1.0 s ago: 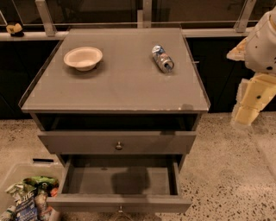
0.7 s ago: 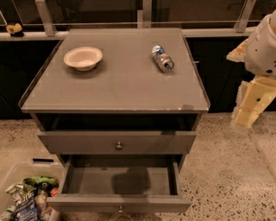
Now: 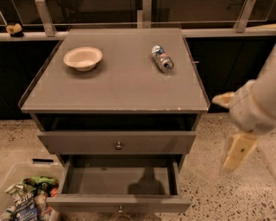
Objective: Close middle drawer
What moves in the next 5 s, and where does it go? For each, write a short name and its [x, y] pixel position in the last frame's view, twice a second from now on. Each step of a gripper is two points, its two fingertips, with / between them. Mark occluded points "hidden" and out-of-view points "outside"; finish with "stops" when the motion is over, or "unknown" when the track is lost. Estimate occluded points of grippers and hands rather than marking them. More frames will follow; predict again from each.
gray drawer with metal knob: [120, 183] [120, 183] [120, 183] [120, 183] [120, 183] [120, 182] [120, 181] [121, 171] [122, 161] [122, 155] [122, 154]
robot gripper: [213, 101]/[227, 170] [199, 144]/[211, 202] [188, 186]/[198, 219] [180, 208]/[188, 219] [177, 219]/[182, 219] [175, 214]/[176, 219] [172, 207]/[171, 219] [171, 194]/[167, 219] [170, 181]/[165, 218] [170, 174]/[165, 209] [170, 171]/[166, 205]

